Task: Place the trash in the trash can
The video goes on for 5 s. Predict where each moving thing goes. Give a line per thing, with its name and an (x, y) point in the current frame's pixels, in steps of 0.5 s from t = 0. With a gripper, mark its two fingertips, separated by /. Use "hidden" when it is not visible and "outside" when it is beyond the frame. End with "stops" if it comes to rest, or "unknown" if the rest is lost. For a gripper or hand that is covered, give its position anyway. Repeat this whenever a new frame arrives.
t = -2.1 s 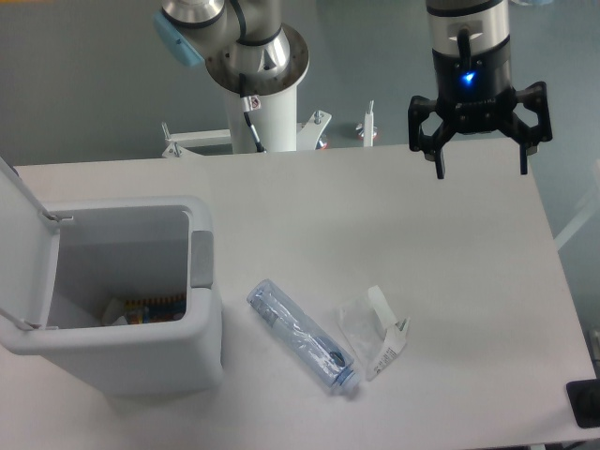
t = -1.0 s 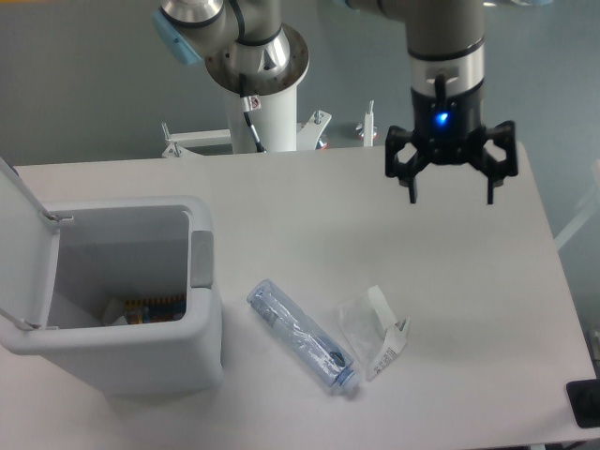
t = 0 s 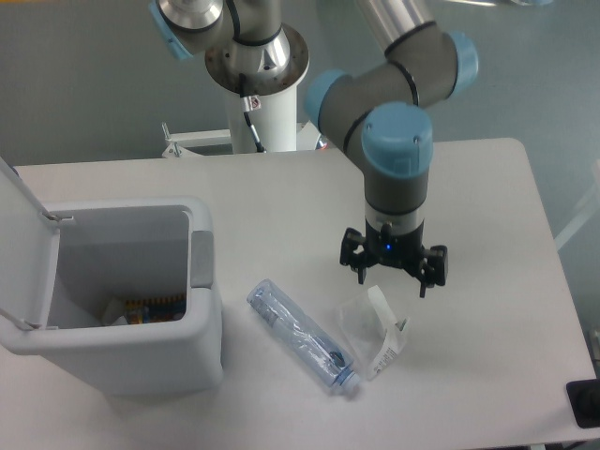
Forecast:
clear plastic wrapper: (374, 333) (374, 333) (374, 333) (385, 336) (411, 343) (437, 351) (344, 327) (126, 276) (108, 277) (161, 307) (161, 307)
gripper: (423, 299)/(368, 286) (419, 302)/(368, 294) (400, 301)/(364, 294) (386, 298)/(386, 298) (419, 296)/(419, 296) (460, 301)/(460, 301) (357, 272)/(357, 272) (157, 222)/(157, 222) (146, 219)/(95, 207) (183, 205)/(104, 191) (374, 273)/(299, 281)

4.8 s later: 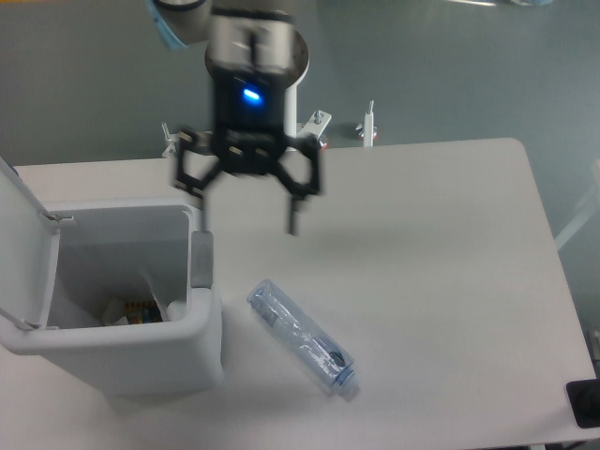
gripper: (302, 229)/(223, 228) (418, 301)/(350, 314) (410, 345)/(354, 360) (400, 361)/(356, 391) (365, 366)/(320, 394) (366, 362)/(322, 391) (365, 355)/(323, 384) (348, 354)/(309, 380) (346, 357)/(313, 379) (344, 359)/(316, 378) (342, 362)/(319, 377)

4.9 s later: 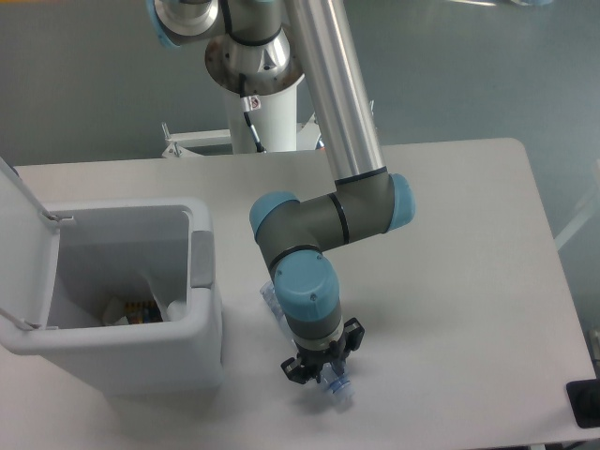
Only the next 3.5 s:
clear plastic bottle: (306, 337) (333, 349) (360, 360) (345, 329) (207, 318) (108, 319) (143, 303) (160, 297)
gripper: (341, 361)/(318, 376) (358, 370)/(334, 387) (406, 395)/(377, 413) (424, 351)/(383, 365) (227, 338)/(172, 341) (116, 349)/(63, 344) (165, 335)/(73, 330) (400, 295)/(319, 312)

